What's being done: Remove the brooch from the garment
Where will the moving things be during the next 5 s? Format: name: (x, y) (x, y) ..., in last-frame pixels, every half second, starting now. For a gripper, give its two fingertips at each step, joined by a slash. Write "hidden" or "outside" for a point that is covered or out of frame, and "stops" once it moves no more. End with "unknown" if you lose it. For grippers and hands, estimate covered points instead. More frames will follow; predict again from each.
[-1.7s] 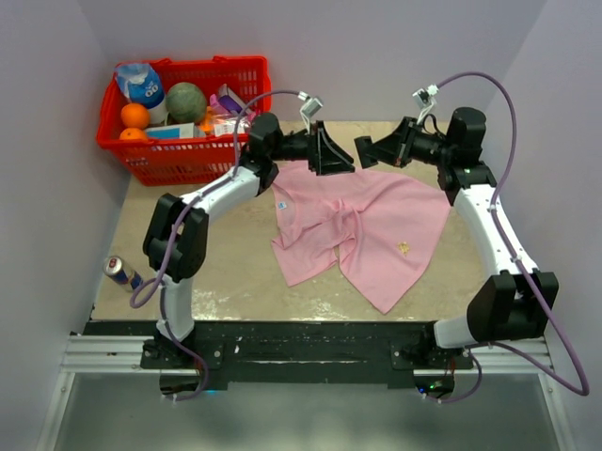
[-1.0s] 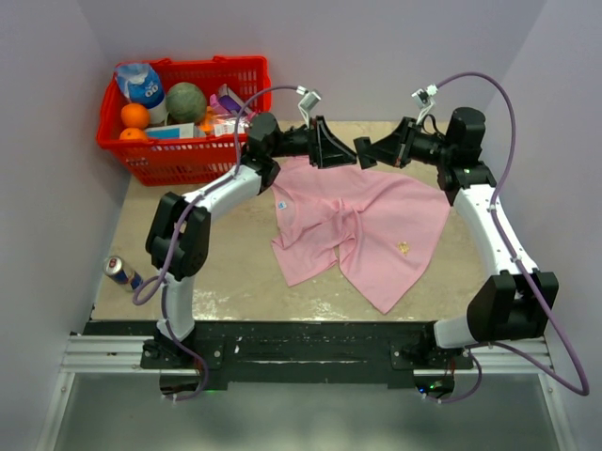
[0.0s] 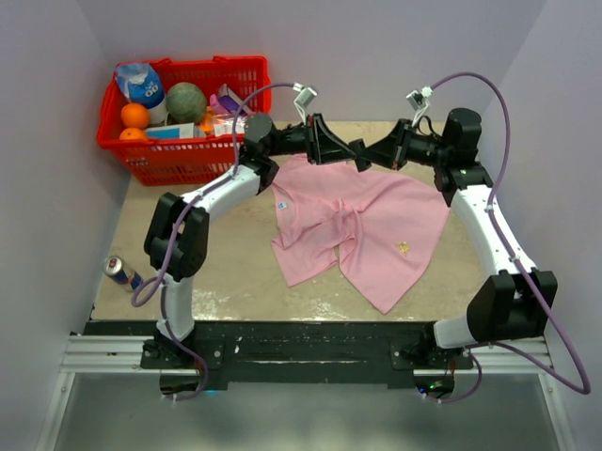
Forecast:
black square display frame: (360, 155) (363, 161) (364, 167) (359, 172) (350, 178) (287, 202) (245, 217) (245, 217) (245, 217) (247, 219) (249, 221)
robot's left gripper: (355, 153)/(355, 154) (346, 151)/(346, 156) (347, 151)/(345, 157) (351, 162)/(348, 166) (348, 164)/(348, 164) (342, 171)/(343, 173) (269, 183)/(279, 190) (228, 194)/(240, 203) (238, 191)/(246, 199) (228, 203)/(236, 212) (246, 212)/(254, 221)
robot's right gripper: (359, 153)/(359, 152) (364, 149)/(364, 149) (361, 176)/(362, 176) (353, 186)/(353, 185) (350, 191)/(352, 187) (350, 188)/(352, 184) (321, 201)/(327, 195) stops

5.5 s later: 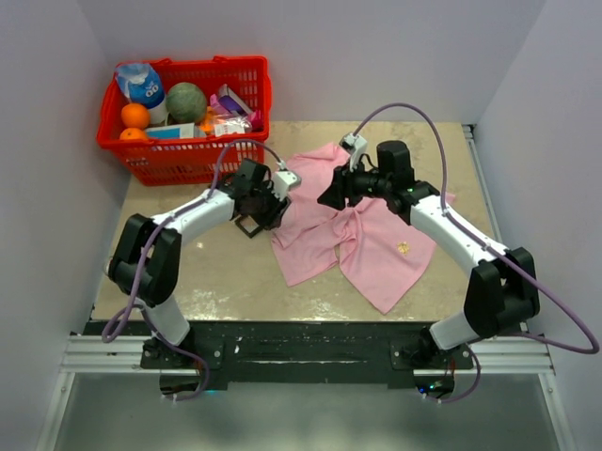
black square display frame: (250, 224) (251, 223) (248, 222) (261, 212) (285, 214) (295, 224) (298, 226) (299, 231) (300, 228) (302, 225) (302, 223)
robot's left gripper: (271, 216)/(279, 225) (239, 204)/(246, 210) (239, 212)/(243, 216) (249, 209)/(249, 209) (279, 212)/(279, 212) (294, 219)/(294, 219) (297, 224)/(297, 224) (298, 227)/(298, 227) (299, 224)/(299, 224) stops
robot's right gripper: (318, 200)/(327, 193) (318, 200)/(327, 193) (319, 200)/(328, 194) (315, 199)/(327, 191) (303, 191)/(305, 196) (302, 202)/(302, 207) (301, 207)/(302, 211) (305, 201)/(305, 206) (302, 218)/(301, 222) (300, 219)/(300, 221) (302, 214)/(302, 214)

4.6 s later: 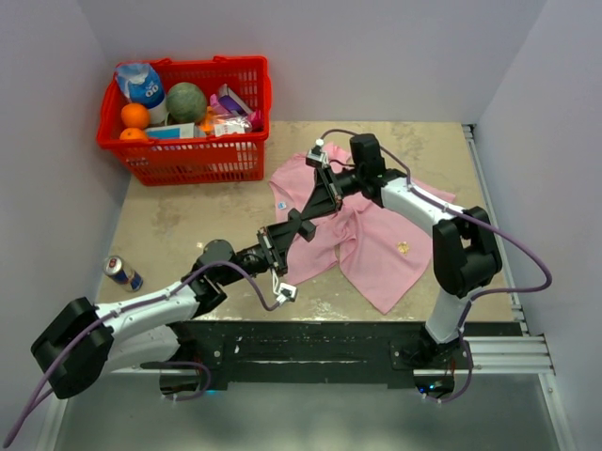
black square display frame: (302, 225) (303, 224) (315, 231) (325, 233) (327, 231) (327, 232) (326, 232) (326, 229) (324, 213) (322, 198) (332, 192)
robot's left gripper: (301, 221)/(301, 221) (299, 220)/(299, 220) (294, 225)/(294, 225) (296, 214)/(298, 229) (278, 197)/(296, 213) (245, 197)/(266, 202) (236, 203)/(257, 208) (237, 204)/(256, 210) (247, 201)/(270, 216) (292, 196)/(306, 220) (278, 178)/(294, 198)
robot's right gripper: (300, 219)/(300, 219) (301, 213)/(301, 213) (328, 186)/(328, 186) (327, 192)/(328, 194) (350, 203)/(355, 200) (328, 226)/(332, 218) (321, 240)/(325, 232) (322, 237)/(324, 234) (314, 194)/(315, 193) (317, 190)/(318, 191) (338, 197)/(339, 195)

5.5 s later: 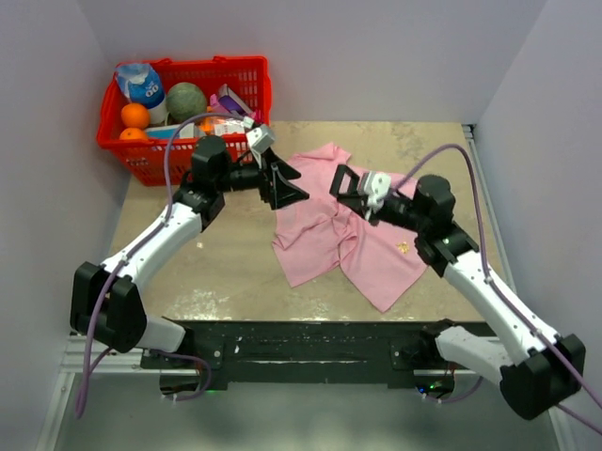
black square display frame: (345, 182) (344, 170) (348, 183) (350, 184) (351, 183) (348, 183) (339, 184) (334, 185) (334, 186) (335, 183) (331, 180)
robot's left gripper: (300, 175)/(308, 194) (309, 187)/(320, 215) (329, 191)/(338, 210) (343, 187)/(352, 202) (351, 190)/(354, 195) (353, 193)/(353, 193) (336, 175)/(336, 175) (331, 187)/(331, 187) (332, 191)/(332, 191) (337, 182)/(337, 182) (332, 204)/(332, 204)
robot's right gripper: (339, 197)/(340, 196) (351, 180)/(352, 181) (346, 176)/(346, 177) (347, 174)/(347, 176) (348, 173)/(349, 174) (354, 158)/(360, 177) (363, 183)/(372, 164) (345, 202)/(346, 190) (336, 211)/(336, 199) (353, 180)/(361, 165) (341, 165)/(342, 169)

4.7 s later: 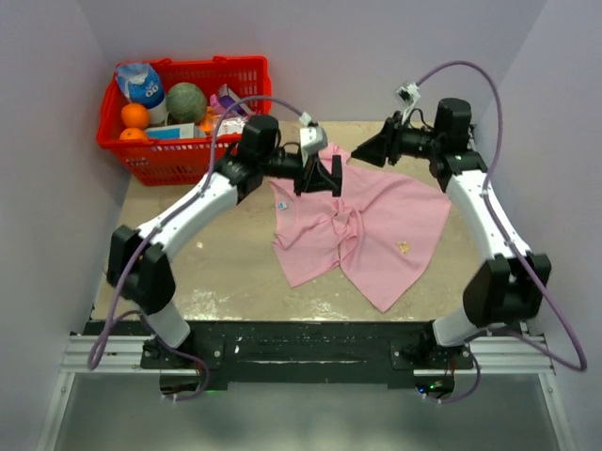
black square display frame: (337, 176) (326, 183) (329, 180) (331, 178) (332, 179) (333, 182) (332, 180) (330, 180) stops
robot's left gripper: (338, 186)/(338, 186) (326, 196)/(326, 197) (329, 193)/(329, 193) (333, 193)/(333, 194) (334, 191)/(334, 192) (305, 155)/(313, 165) (321, 168)/(323, 175) (322, 168)/(323, 175) (323, 170)/(326, 177) (325, 175)/(325, 179) (324, 179)/(324, 179)
robot's right gripper: (351, 154)/(356, 149) (341, 164)/(341, 168) (333, 173)/(333, 176) (331, 175)/(330, 176) (331, 175)/(331, 175) (333, 182)/(333, 182) (329, 179)/(329, 179) (326, 180)/(326, 180) (326, 182)/(326, 182) stops

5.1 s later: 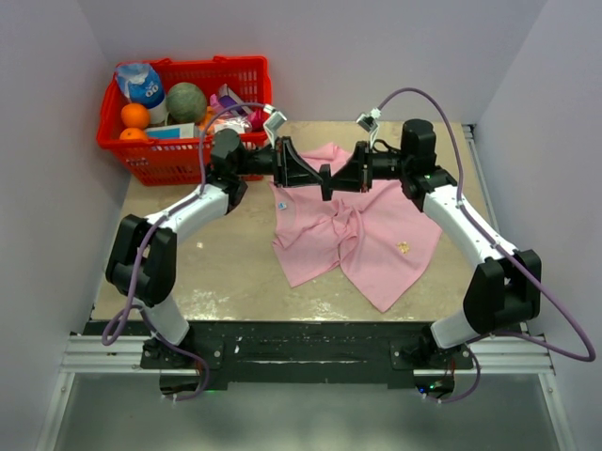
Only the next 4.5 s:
black square display frame: (325, 182) (326, 185) (331, 182) (337, 180) (336, 173) (335, 172) (334, 169) (332, 169) (332, 166) (333, 156)
robot's left gripper: (323, 180)/(323, 180) (321, 184)/(321, 184) (315, 190)/(315, 190) (320, 184)/(319, 194) (334, 181)/(333, 190) (335, 178)/(335, 181) (335, 180)/(335, 180) (330, 177)/(330, 177) (314, 170)/(314, 170) (329, 167)/(328, 167)
robot's right gripper: (323, 186)/(323, 185) (326, 187)/(326, 187) (332, 190)/(332, 190) (336, 180)/(336, 180) (334, 173)/(334, 173) (332, 172)/(332, 172) (332, 172)/(332, 171) (333, 170)/(333, 170) (340, 175)/(340, 175) (339, 162)/(340, 161)

